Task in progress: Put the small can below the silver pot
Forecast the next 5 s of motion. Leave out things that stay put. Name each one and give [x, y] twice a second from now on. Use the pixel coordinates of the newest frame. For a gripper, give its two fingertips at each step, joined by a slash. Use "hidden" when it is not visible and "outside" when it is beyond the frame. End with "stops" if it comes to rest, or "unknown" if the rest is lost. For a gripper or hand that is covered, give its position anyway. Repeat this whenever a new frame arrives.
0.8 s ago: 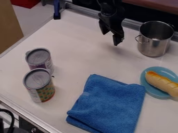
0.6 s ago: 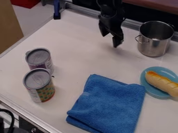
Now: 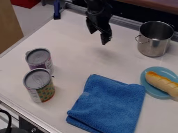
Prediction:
purple can: [40, 63] [40, 63] [40, 63] [40, 63] [40, 63] [40, 63] [40, 63] [48, 59] [60, 55] [76, 54] [93, 55]
black robot gripper: [92, 33]/[104, 44] [61, 24]/[72, 34] [30, 19]/[39, 31] [16, 28]/[24, 40] [1, 37]/[9, 49] [0, 54]/[6, 66] [9, 59]/[17, 70] [24, 56]/[32, 67] [38, 51]/[46, 62] [55, 48]/[63, 61] [73, 48]/[81, 63]

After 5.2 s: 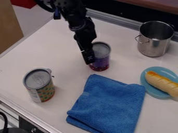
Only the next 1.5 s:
purple can: [100, 56] [112, 53] [121, 52] [123, 51]
black robot gripper: [79, 49]/[88, 64] [94, 47]/[103, 60] [97, 44]/[107, 57] [83, 39]/[95, 51]

